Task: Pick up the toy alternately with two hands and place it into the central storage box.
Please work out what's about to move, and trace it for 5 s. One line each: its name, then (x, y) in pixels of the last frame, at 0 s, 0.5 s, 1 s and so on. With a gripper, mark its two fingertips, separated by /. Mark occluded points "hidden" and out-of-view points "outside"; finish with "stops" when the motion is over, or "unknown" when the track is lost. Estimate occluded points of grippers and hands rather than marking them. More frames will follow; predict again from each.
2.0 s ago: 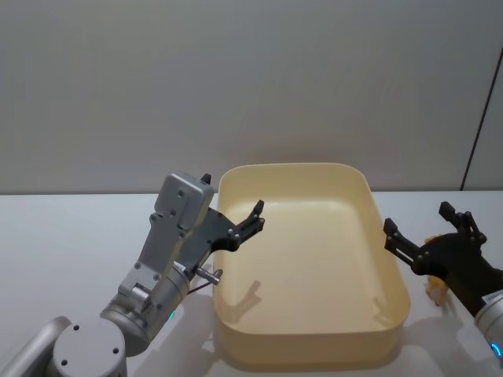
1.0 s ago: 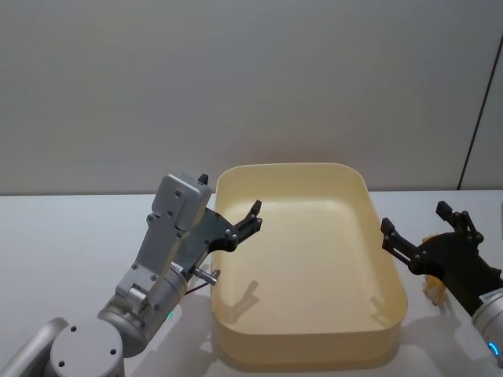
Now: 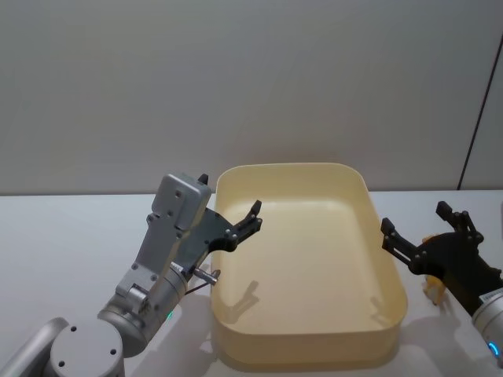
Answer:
black panther toy: hidden hidden hidden (494, 296) (494, 296) (494, 296) (494, 296) (490, 284) (480, 253) (470, 221) (419, 203)
robot's right gripper: (386, 220)/(438, 204) (386, 220)/(438, 204) (402, 227)/(455, 209) (446, 262)/(501, 246) (469, 292)/outside (464, 295)/outside (470, 296)/outside (481, 296)/(499, 293) (480, 273)/(498, 270) (459, 227)/(478, 222) (407, 204)/(424, 196)

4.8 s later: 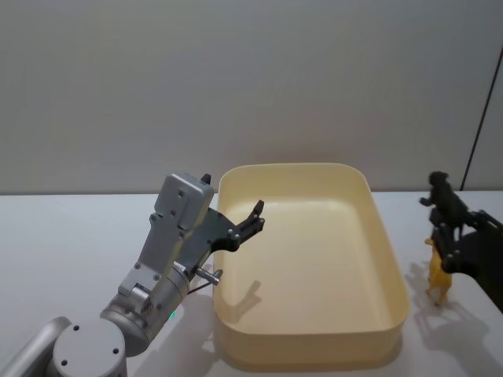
black panther toy: (447, 202) (376, 206) (325, 312) stops
yellow cow toy: (437, 269) (437, 269) (437, 269) (437, 269) (437, 269) (437, 269) (437, 269) (434, 267) (427, 263) (422, 255) (421, 238)
robot's right gripper: (431, 208)/(449, 202) (364, 210)/(380, 201) (307, 229)/(340, 205) (344, 215)/(386, 188) (432, 231)/(481, 209) (462, 272)/outside (449, 284)/(497, 264) (417, 278)/(461, 259) (403, 269)/(438, 255) (408, 264)/(424, 257) (412, 244)/(428, 237)

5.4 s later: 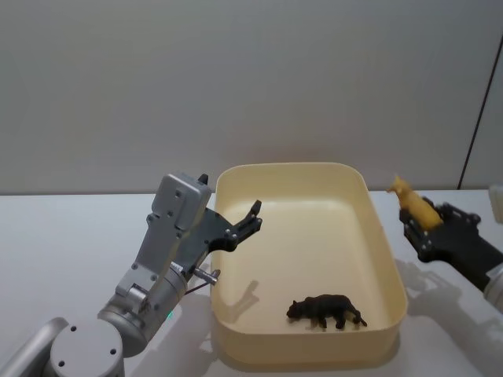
yellow cow toy: (416, 206) (372, 181) (332, 262) (316, 263) stops
orange tiger toy: hidden hidden hidden hidden hidden (174, 264) (174, 264) (174, 264) (174, 264) (175, 261) (171, 242)
robot's left gripper: (202, 179)/(252, 203) (202, 179)/(252, 203) (202, 179)/(252, 203) (202, 179)/(252, 203) (191, 187)/(242, 209) (150, 214)/(202, 229) (135, 239)/(186, 250) (145, 247)/(192, 258) (150, 261)/(191, 271) (160, 268)/(182, 273) (160, 258)/(173, 262)
robot's right gripper: (403, 211)/(420, 201) (361, 188)/(375, 176) (316, 202)/(342, 175) (344, 200)/(380, 167) (374, 197)/(413, 167) (384, 197)/(423, 167) stops

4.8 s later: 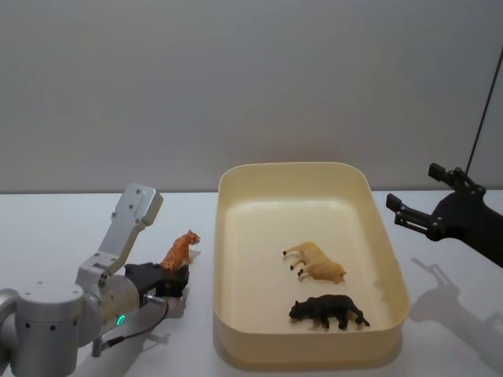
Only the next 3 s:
orange tiger toy: (176, 258) (163, 219) (173, 169) (211, 166) (253, 195) (254, 236) (254, 261)
robot's left gripper: (163, 269)/(177, 272) (150, 226)/(165, 229) (161, 179)/(175, 184) (198, 175)/(211, 182) (237, 197)/(248, 208) (256, 215)/(279, 241) (260, 218)/(286, 252)

